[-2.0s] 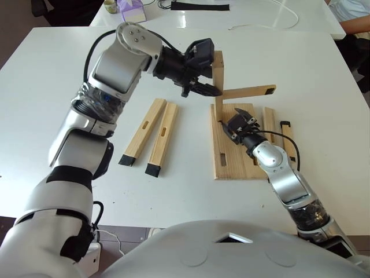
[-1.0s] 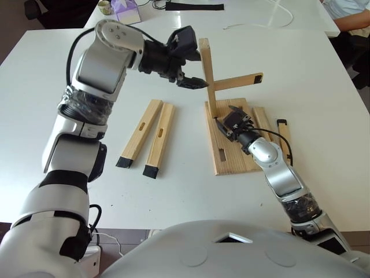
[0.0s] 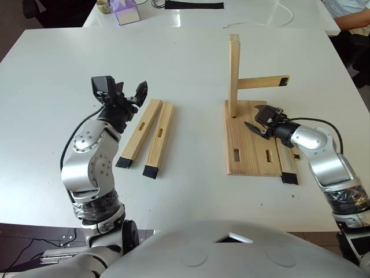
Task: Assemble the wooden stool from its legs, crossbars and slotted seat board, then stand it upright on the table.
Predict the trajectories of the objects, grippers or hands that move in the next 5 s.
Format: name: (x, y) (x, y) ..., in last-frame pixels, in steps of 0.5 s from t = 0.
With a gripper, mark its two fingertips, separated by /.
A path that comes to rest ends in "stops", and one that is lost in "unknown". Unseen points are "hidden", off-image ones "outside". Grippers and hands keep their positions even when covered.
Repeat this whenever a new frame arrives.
slotted wooden seat board: (252, 137) (228, 140) (226, 138) (225, 137) stops
wooden stool leg: (234, 75) (195, 82) (194, 81) (193, 80) stops
short wooden crossbar: (263, 82) (225, 85) (224, 83) (223, 82) stops
wooden stool leg: (159, 140) (159, 140) (160, 140) (160, 140) (161, 140) (161, 140) (161, 140) (161, 140) (161, 140) (163, 135) (132, 71)
left gripper: (146, 81)/(123, 82) (147, 83)/(125, 85) (143, 94)/(120, 95) (138, 104)/(115, 106) (133, 115)/(110, 116) (150, 121)/(127, 121) (168, 126)/(145, 125) (173, 134)/(151, 133) (173, 142)/(151, 139) (172, 140)/(155, 137) (142, 84)/(128, 87)
right gripper: (244, 122)/(256, 107) (219, 124)/(230, 109) (247, 115)/(261, 105) (275, 106)/(292, 101) (303, 97)/(323, 97) (300, 97)/(319, 98) (296, 97)/(316, 98) (293, 97)/(313, 99) (293, 96)/(313, 98) (279, 88)/(296, 87) (283, 31)/(296, 32)

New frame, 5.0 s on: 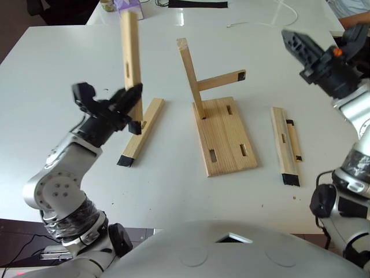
slotted wooden seat board: (224, 136) (224, 136) (224, 136) (224, 136) (224, 136) (224, 136) (224, 136) (224, 136) (224, 136) (216, 138) (208, 142)
wooden stool leg: (191, 78) (191, 78) (191, 78) (191, 78) (191, 78) (191, 78) (191, 78) (191, 78) (191, 79) (195, 75) (206, 72)
short wooden crossbar: (221, 81) (221, 81) (221, 81) (221, 81) (221, 81) (221, 81) (221, 81) (221, 81) (221, 81) (224, 84) (233, 92)
wooden stool leg: (132, 71) (182, 39) (208, 49) (216, 58) (218, 63) (257, 62) (286, 59) (279, 53) (277, 49) (277, 56) (279, 75)
left gripper: (142, 84)/(128, 87) (194, 46)/(176, 35) (209, 76)/(190, 60) (216, 89)/(198, 71) (219, 87)/(202, 71) (218, 112)/(207, 93) (216, 135)/(210, 114) (218, 140)/(214, 119) (224, 142)/(220, 123) (212, 145)/(210, 125) (200, 145)/(198, 126)
right gripper: (283, 31)/(296, 32) (227, 5)/(237, 0) (240, 0)/(234, 13) (240, 0)/(227, 0) (235, 0)/(225, 0) (256, 33)/(256, 25) (271, 57)/(279, 42) (266, 46)/(277, 33) (266, 38)/(278, 28) (267, 44)/(278, 35) (269, 64)/(280, 55)

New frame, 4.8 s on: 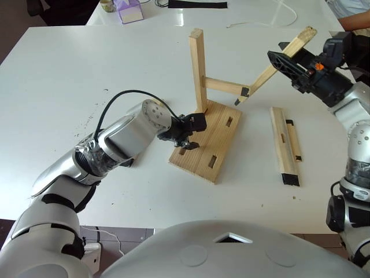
slotted wooden seat board: (206, 141) (211, 145) (212, 147) (212, 148) (213, 148) (213, 148) (216, 148) (216, 147) (212, 146) (209, 145) (207, 145)
wooden stool leg: (199, 71) (216, 75) (219, 76) (219, 77) (218, 77) (216, 76) (218, 76) (215, 75) (207, 76) (200, 77) (196, 77)
short wooden crossbar: (227, 87) (241, 98) (243, 100) (243, 100) (243, 99) (242, 97) (244, 96) (243, 94) (236, 94) (229, 95) (226, 96)
wooden stool leg: (277, 64) (281, 90) (282, 101) (283, 107) (282, 112) (278, 107) (281, 104) (276, 97) (270, 96) (264, 94) (261, 94)
left gripper: (199, 145)/(198, 126) (201, 145)/(197, 126) (202, 147)/(196, 127) (203, 148)/(196, 128) (204, 149)/(196, 130) (206, 149)/(198, 131) (210, 152)/(201, 134) (214, 146)/(204, 130) (220, 110)/(207, 98) (227, 82)/(214, 75) (236, 89)/(229, 86)
right gripper: (268, 53)/(279, 44) (272, 81)/(281, 71) (272, 92)/(282, 82) (273, 100)/(282, 90) (271, 105)/(281, 95) (264, 101)/(274, 90) (272, 96)/(279, 86) (267, 89)/(273, 80) (259, 90)/(265, 78) (251, 91)/(257, 77) (248, 90)/(254, 78)

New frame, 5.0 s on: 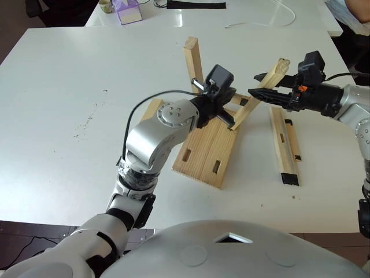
slotted wooden seat board: (207, 145) (205, 145) (205, 145) (209, 145) (202, 141) (201, 136) (197, 136) (196, 135) (195, 134) (195, 134) (200, 134)
wooden stool leg: (196, 77) (191, 78) (189, 78) (190, 80) (179, 78) (179, 72) stops
short wooden crossbar: (226, 96) (223, 95) (220, 94) (220, 94) (209, 91) (208, 85) (205, 84) stops
wooden stool leg: (261, 94) (256, 92) (254, 90) (253, 88) (241, 83) (239, 77) (235, 77) stops
left gripper: (236, 89)/(229, 86) (227, 27)/(221, 27) (163, 71)/(157, 70) (183, 77)/(178, 76) (173, 73)/(168, 71) (170, 78)/(163, 76) (155, 75)/(143, 73) (158, 74)/(153, 73) (183, 80)/(179, 78) (148, 75)/(143, 74) (103, 62)/(97, 63)
right gripper: (248, 90)/(254, 78) (243, 89)/(249, 76) (242, 88)/(247, 74) (241, 86)/(244, 72) (229, 83)/(231, 68) (233, 79)/(238, 60) (247, 80)/(256, 57) (242, 83)/(254, 78) (239, 78)/(243, 76) (264, 67)/(268, 64) (289, 58)/(294, 54)

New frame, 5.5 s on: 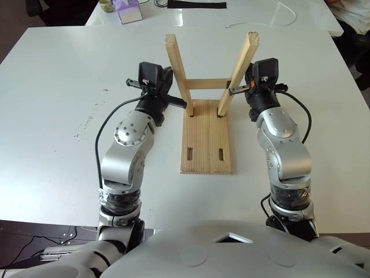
left gripper: (172, 68)/(168, 67) (114, 48)/(109, 49) outside (163, 22)/(157, 22) (143, 78)/(137, 77) (114, 110)/(108, 109) (103, 98)/(98, 99) (93, 108)/(89, 108) (96, 116)/(92, 117) (111, 120)/(107, 120) (113, 121)/(109, 121)
right gripper: (247, 66)/(251, 63) (310, 26)/(314, 25) outside (250, 16)/(255, 15) (262, 55)/(266, 54) (295, 67)/(299, 66) (317, 76)/(323, 75) (279, 108)/(296, 104) (272, 125)/(288, 118) (289, 124)/(308, 121) (291, 133)/(308, 131)

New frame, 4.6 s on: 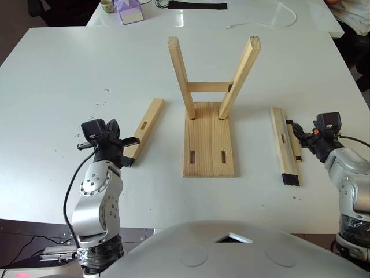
short wooden crossbar: (294, 140) (293, 140) (292, 141) (302, 103) (319, 39) hidden (261, 0) (234, 27) (226, 39) (200, 54) (102, 119)
left gripper: (115, 120)/(111, 120) (113, 121)/(109, 121) (111, 122)/(107, 122) (100, 86)/(95, 87) (83, 27)/(77, 28) outside (205, 0)/(191, 0) (225, 0)/(207, 0) (216, 0)/(202, 0) (198, 19)/(185, 18) (112, 114)/(108, 105)
right gripper: (294, 123)/(313, 121) (291, 136)/(307, 134) (287, 148)/(301, 147) (294, 116)/(305, 115) (307, 54)/(316, 54) outside (272, 0)/(277, 0) (244, 48)/(245, 31) (242, 58)/(241, 42) (246, 54)/(246, 39) (276, 38)/(286, 28)

